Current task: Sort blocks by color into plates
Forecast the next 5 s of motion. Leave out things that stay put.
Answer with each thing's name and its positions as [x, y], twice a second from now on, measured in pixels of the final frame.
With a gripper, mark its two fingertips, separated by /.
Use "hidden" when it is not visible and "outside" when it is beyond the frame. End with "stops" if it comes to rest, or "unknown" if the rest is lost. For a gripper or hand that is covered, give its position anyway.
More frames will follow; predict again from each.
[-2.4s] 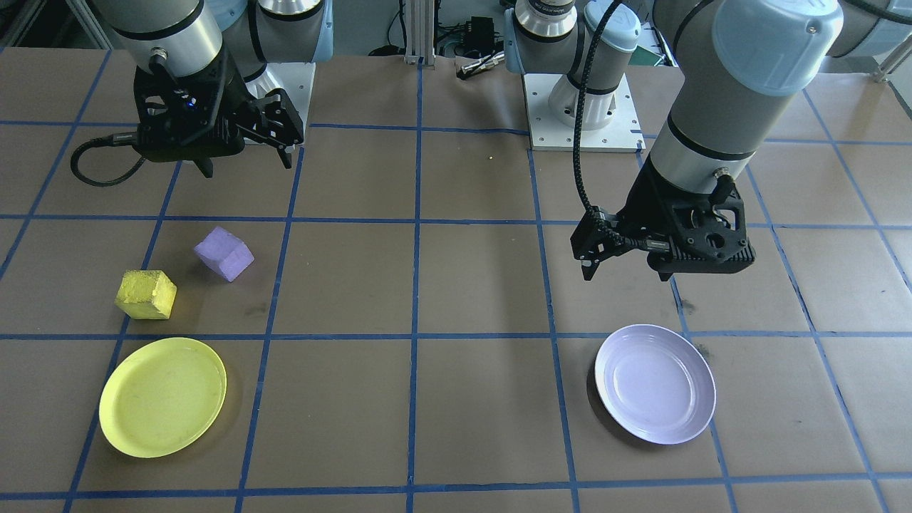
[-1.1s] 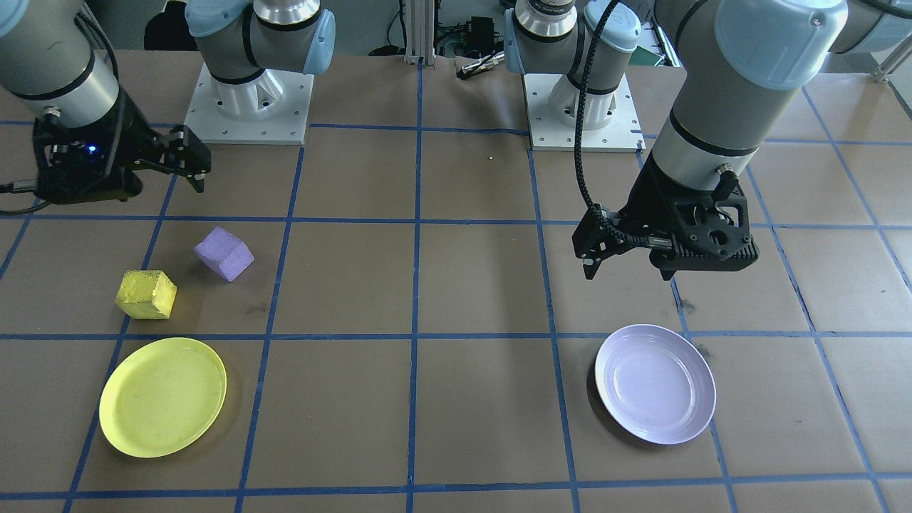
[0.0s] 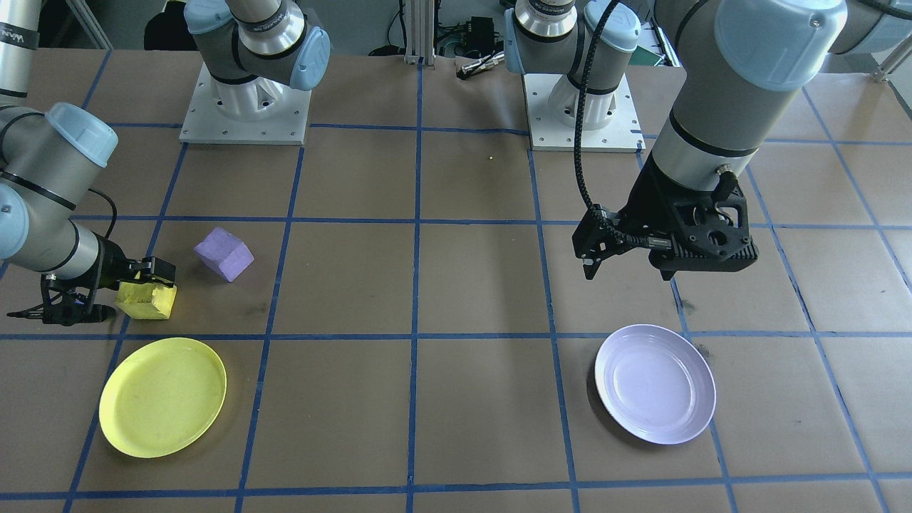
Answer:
yellow block: [145, 296] [141, 296] [146, 333] [151, 359] [153, 362] stops
purple block: [224, 254] [224, 254] [224, 254] [224, 254] [224, 254] [224, 254] [222, 252] [221, 251] [258, 255] [309, 258] [396, 259]
robot's right gripper: [156, 285]/[139, 285] [152, 282]/[141, 282] [155, 300]/[143, 300] [183, 344]/[127, 347] [183, 340]/[127, 338] [213, 282]/[161, 271] [235, 252]/[192, 236] [223, 246]/[221, 246] [226, 250]/[226, 250] [320, 245]/[320, 245] [439, 234]/[432, 234]

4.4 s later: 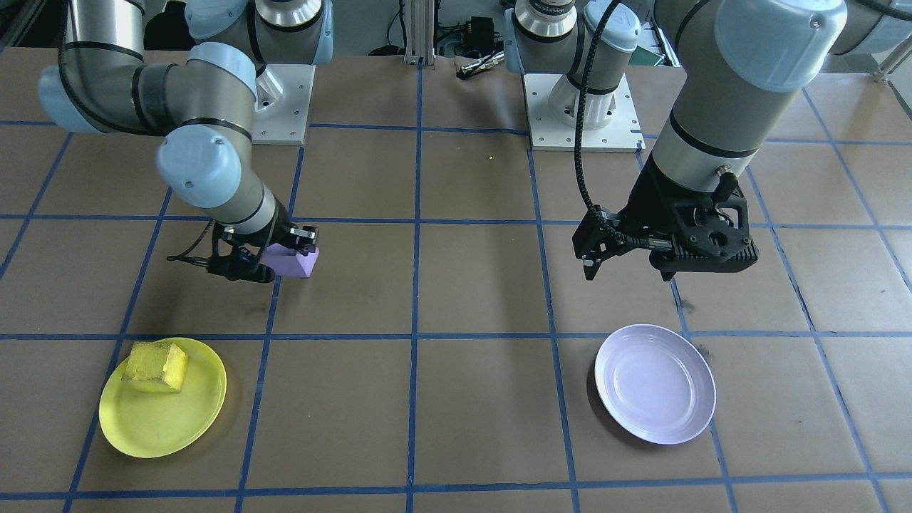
purple block: [289, 258] [377, 259] [464, 259] [479, 270] [476, 282] [476, 282] [476, 282] [476, 282] [473, 283] [469, 284] [465, 285]
robot's left gripper: [662, 274]/[591, 274] [661, 274]/[591, 273] [659, 275]/[589, 274] [659, 275]/[589, 274] [658, 276]/[588, 275] [614, 279]/[548, 275] [548, 263]/[489, 253] [514, 275]/[460, 263] [499, 277]/[450, 264] [492, 279]/[448, 264] [462, 272]/[461, 271]
robot's right gripper: [288, 248]/[288, 248] [417, 232]/[416, 232] [504, 249]/[455, 245] [493, 256]/[441, 251] [471, 260]/[417, 253] [373, 286]/[314, 271] [278, 292]/[213, 276] [252, 186]/[182, 171] [254, 156]/[182, 143] [262, 139]/[188, 138] [264, 136]/[189, 136]

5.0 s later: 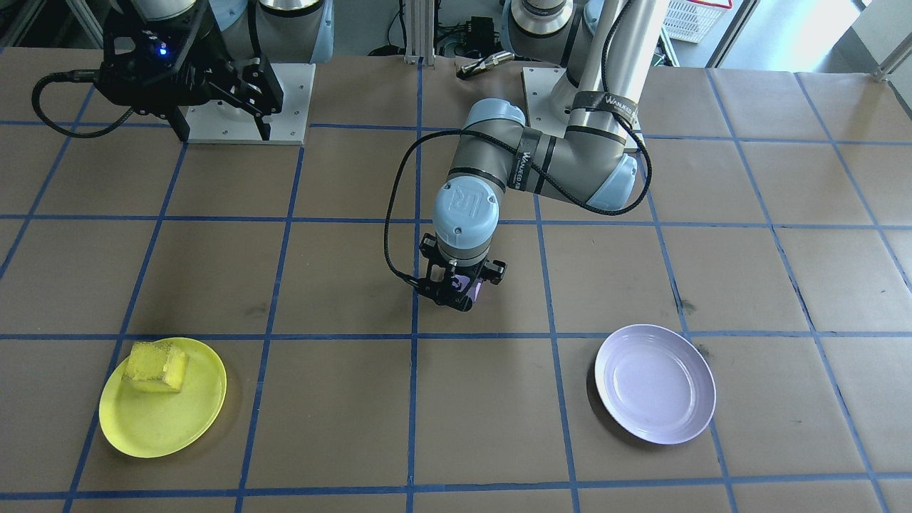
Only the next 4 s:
purple block: [465, 285] [509, 298] [553, 311] [600, 340] [648, 373] stops
robot's left gripper: [462, 272]/[461, 271] [464, 267]/[464, 267] [536, 291]/[536, 291] [647, 339]/[647, 339] [687, 368]/[632, 361] [698, 373]/[641, 367] [715, 355]/[652, 355] [663, 280]/[593, 284] [642, 256]/[570, 259]

